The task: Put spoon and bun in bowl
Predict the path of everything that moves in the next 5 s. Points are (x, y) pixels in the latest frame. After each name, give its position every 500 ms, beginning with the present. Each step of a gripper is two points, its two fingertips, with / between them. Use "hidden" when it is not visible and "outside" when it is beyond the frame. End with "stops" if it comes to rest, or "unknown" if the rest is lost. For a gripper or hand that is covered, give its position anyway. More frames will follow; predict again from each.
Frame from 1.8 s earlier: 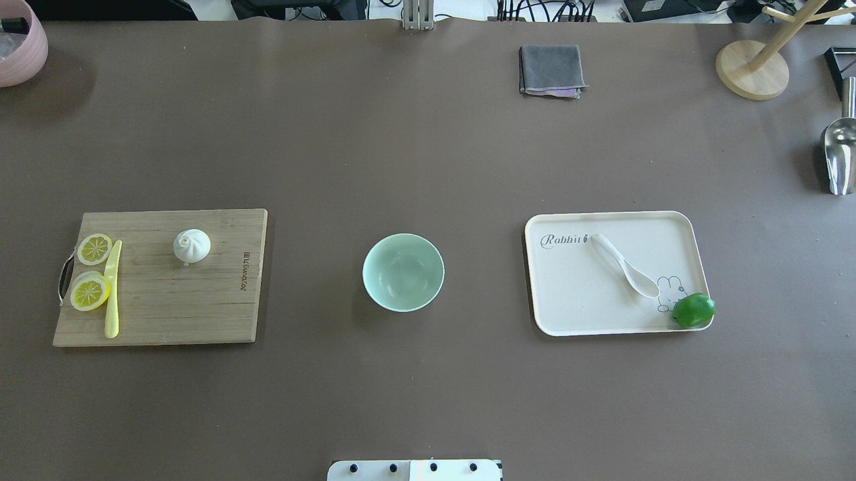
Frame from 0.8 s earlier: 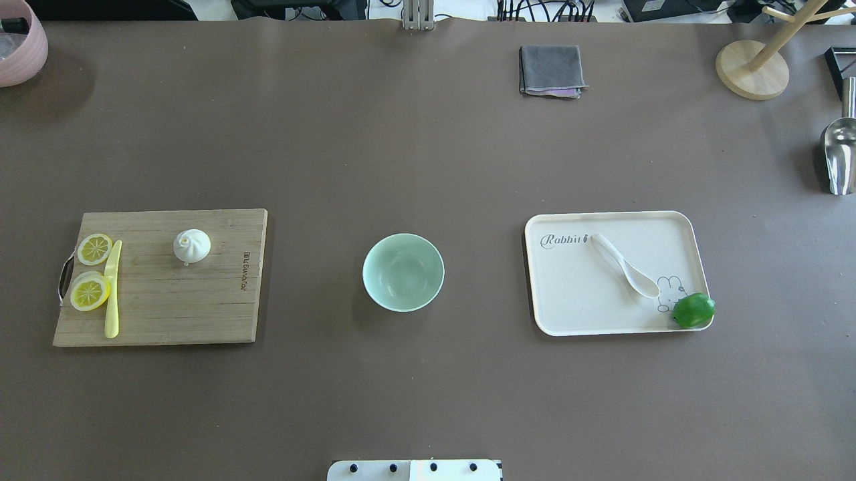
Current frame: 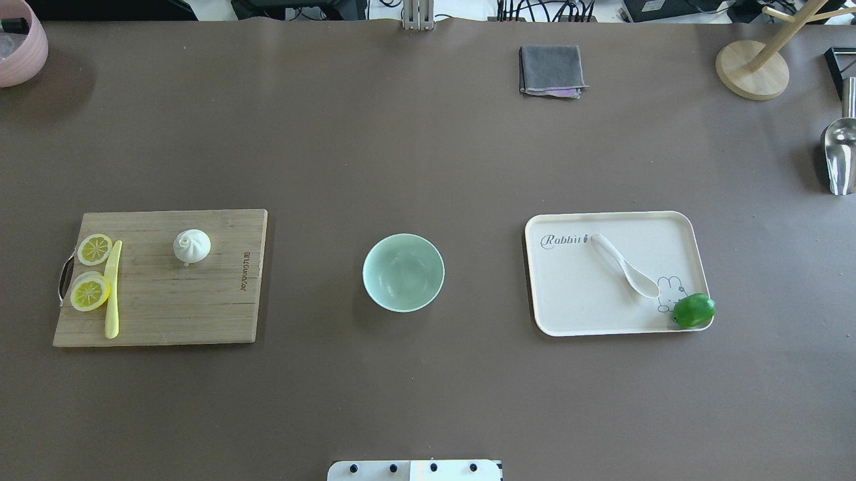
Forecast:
white steamed bun: (193, 246) (193, 246) (193, 246) (193, 246) (193, 246) (204, 243) (279, 238) (370, 265) (390, 273) stops
robot's left gripper: outside outside (42, 171)/(79, 194) (133, 215)/(171, 236) (181, 235)/(215, 254) (202, 240)/(213, 246) (272, 233)/(280, 235) (372, 265)/(378, 266) (376, 266)/(406, 272) (299, 216)/(344, 231) (117, 147)/(153, 173)
robot's right gripper: outside (791, 172)/(840, 159) (690, 199)/(740, 189) (649, 219)/(699, 210) (645, 221)/(695, 212) (643, 221)/(693, 211) (644, 221)/(694, 211) (644, 220)/(694, 210) (644, 220)/(694, 210) (628, 223)/(677, 212) (611, 246)/(652, 225)

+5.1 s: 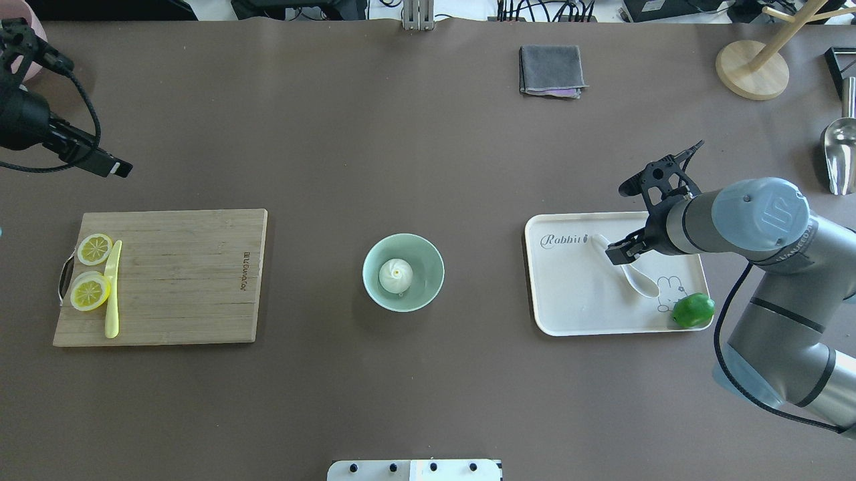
white soup spoon: (627, 267) (627, 267) (627, 267) (627, 267) (587, 257) (515, 253) (463, 265) hidden hidden hidden (420, 275)
robot's left gripper: (95, 144)/(129, 171) (79, 144)/(113, 172) (79, 143)/(113, 171) (80, 144)/(114, 171) (81, 145)/(116, 172) (82, 146)/(117, 173) (82, 147)/(116, 174) (83, 149)/(117, 176) (83, 149)/(117, 176) (83, 149)/(117, 175) (55, 140)/(92, 165)
robot's right gripper: (612, 250)/(651, 226) (611, 261)/(643, 237) (611, 261)/(630, 247) (609, 257)/(619, 251) (578, 244)/(586, 241) (502, 230)/(511, 233) (453, 248)/(462, 253) (424, 251)/(431, 257) (419, 258)/(428, 265) (420, 237)/(451, 256) (497, 194)/(556, 205)

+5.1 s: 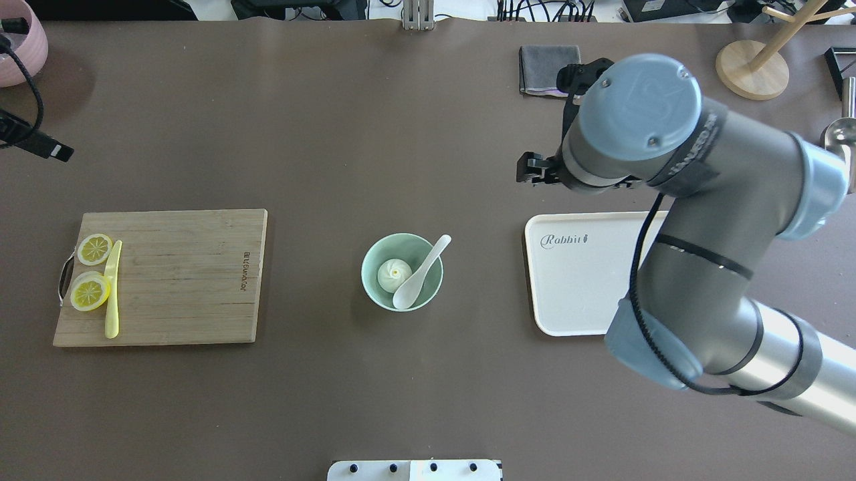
robot's left gripper: (27, 131)/(67, 155) outside outside outside stops
robot's right gripper: (534, 184)/(595, 187) (704, 161)/(764, 144) outside outside outside outside outside stops

